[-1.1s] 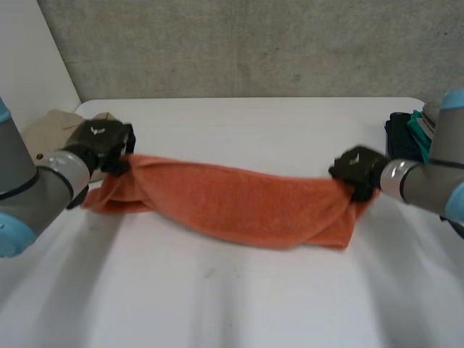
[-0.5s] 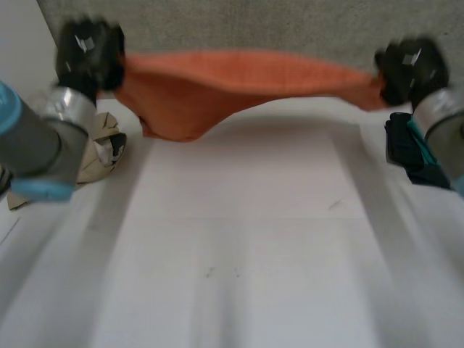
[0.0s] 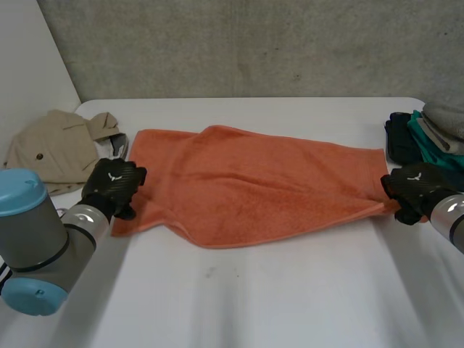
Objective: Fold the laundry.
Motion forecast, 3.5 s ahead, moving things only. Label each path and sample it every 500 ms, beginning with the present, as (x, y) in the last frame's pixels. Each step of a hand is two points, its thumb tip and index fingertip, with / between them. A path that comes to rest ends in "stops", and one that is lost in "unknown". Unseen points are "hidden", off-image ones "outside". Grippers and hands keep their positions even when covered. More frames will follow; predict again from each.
orange towel: (248, 186) (251, 187) (256, 211) (260, 235) (273, 240) (278, 210) (290, 171) (301, 131)
left robot hand: (132, 215)/(141, 182) (130, 243)/(144, 202) (107, 267)/(127, 231) (83, 291)/(110, 260) (105, 270)/(132, 233) (105, 188)/(125, 153) (158, 193)/(178, 153) (210, 198)/(231, 152)
right robot hand: (400, 217)/(388, 193) (402, 220)/(391, 198) (428, 254)/(405, 227) (455, 289)/(420, 256) (442, 285)/(402, 248) (431, 183)/(405, 160) (407, 106)/(386, 87) (384, 29)/(368, 14)

